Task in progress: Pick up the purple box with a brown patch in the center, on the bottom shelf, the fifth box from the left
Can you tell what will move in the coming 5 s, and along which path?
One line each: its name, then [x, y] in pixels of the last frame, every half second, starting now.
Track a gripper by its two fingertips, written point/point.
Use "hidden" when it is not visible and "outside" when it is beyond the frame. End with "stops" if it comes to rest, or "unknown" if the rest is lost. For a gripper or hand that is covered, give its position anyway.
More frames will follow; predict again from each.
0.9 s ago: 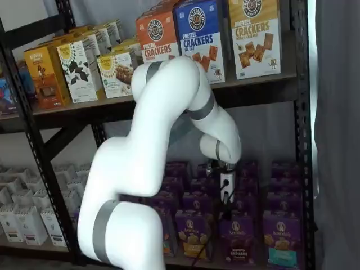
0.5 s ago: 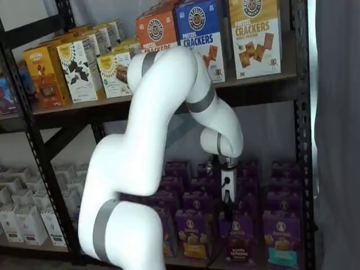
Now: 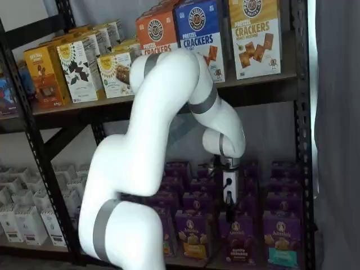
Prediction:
purple Bunny Grahams box with brown patch: [237, 238] [237, 238] [237, 238] [237, 238] [237, 238] [237, 238] [237, 238] [237, 239] [237, 241] [234, 245] [226, 250]
gripper: [231, 219]/[233, 204] [231, 217]/[234, 202] [234, 220]/[236, 206] [236, 222]/[238, 208] [237, 224]/[239, 211] [237, 228]/[239, 215] [237, 230]/[238, 219] [236, 230]/[237, 222] [236, 229]/[237, 223] [233, 229]/[234, 223] [225, 235]/[226, 229]

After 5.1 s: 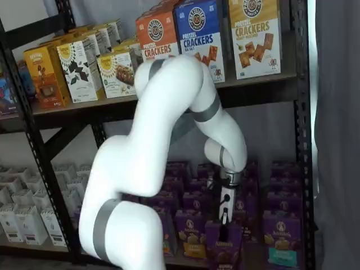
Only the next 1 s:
purple Bunny Grahams box with brown patch: [224, 251] [212, 265] [197, 269]
gripper: [224, 237]/[225, 231] [211, 253]/[213, 246] [196, 258]/[198, 250]

